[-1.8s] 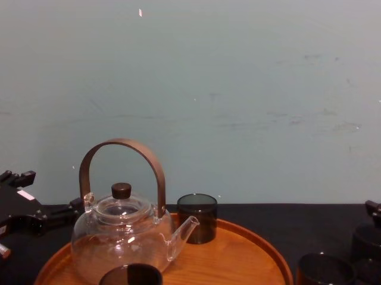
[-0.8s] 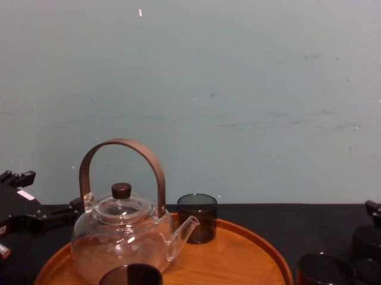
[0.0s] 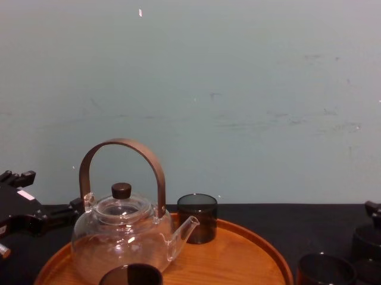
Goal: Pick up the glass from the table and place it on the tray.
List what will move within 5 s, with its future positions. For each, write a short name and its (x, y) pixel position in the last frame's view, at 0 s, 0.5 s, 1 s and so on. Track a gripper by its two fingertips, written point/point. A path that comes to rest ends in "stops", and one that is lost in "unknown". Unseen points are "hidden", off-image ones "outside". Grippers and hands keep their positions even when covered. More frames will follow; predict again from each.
right gripper: (367, 207)/(380, 185) (371, 226)/(380, 202) (363, 252)/(380, 226) (355, 270)/(380, 244) (347, 284)/(379, 260) (339, 284)/(371, 267) (333, 284)/(365, 273) (329, 284)/(361, 274) (325, 284)/(357, 276) (320, 284)/(353, 276) (311, 284)/(345, 272)

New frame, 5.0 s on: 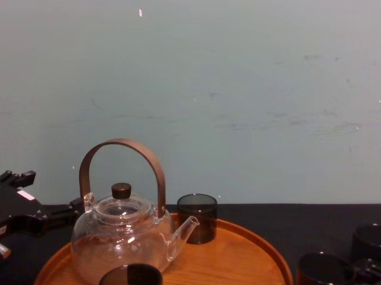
smoky glass cup: (326, 280) (326, 280) (326, 280) (326, 279) (327, 278) (325, 266) (311, 257) (279, 256) (248, 264) (224, 271) (215, 276)
right gripper: (311, 284)/(345, 272) (299, 284)/(338, 265) (299, 284)/(333, 266) (299, 284)/(333, 266) (301, 284)/(333, 264) (298, 273)/(332, 247) (284, 266)/(318, 236) (252, 271)/(287, 235) (221, 280)/(258, 242) (198, 284)/(234, 249) (191, 284)/(225, 259)

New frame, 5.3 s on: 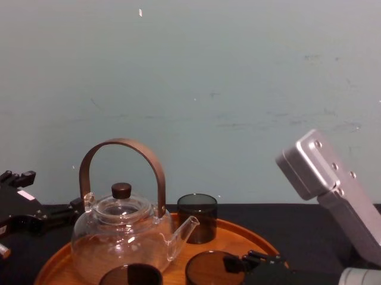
right gripper: (191, 284)/(226, 264) (189, 284)/(224, 270) (187, 284)/(225, 269) (191, 284)/(229, 272) (207, 284)/(245, 270) (242, 284)/(278, 261) (294, 284)/(326, 255) (339, 280)/(367, 245) outside outside outside

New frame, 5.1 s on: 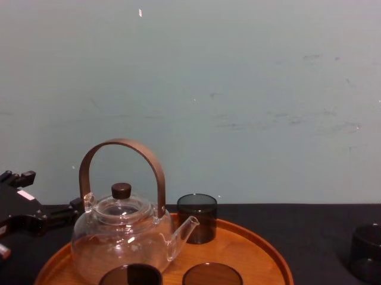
smoky glass cup: (373, 254) (373, 254) (372, 254) (372, 254) (370, 254) (369, 254) (368, 254) (368, 254) (364, 246) (354, 229) (334, 220)
right gripper: outside outside (368, 252)/(380, 224) (360, 251)/(380, 224) (354, 251)/(380, 226) (350, 250)/(380, 227) (349, 249)/(380, 228) (349, 249)/(380, 228) (347, 240)/(378, 221) (337, 224)/(368, 205) (316, 217)/(347, 195)

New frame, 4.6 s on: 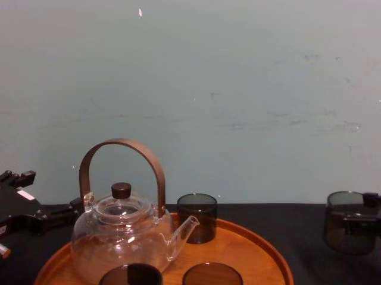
smoky glass cup: (351, 223) (328, 219) (302, 216) (277, 221) (258, 228) (251, 236) (248, 245) (248, 249) (248, 253) stops
right gripper: (333, 219)/(364, 199) (309, 217)/(341, 194) (283, 215)/(315, 191) (257, 219)/(289, 195) (239, 228)/(269, 202) (231, 238)/(261, 210) (228, 246)/(257, 219) (238, 249)/(268, 220) (247, 252)/(279, 222) (300, 230)/(334, 203) (347, 207)/(372, 183)

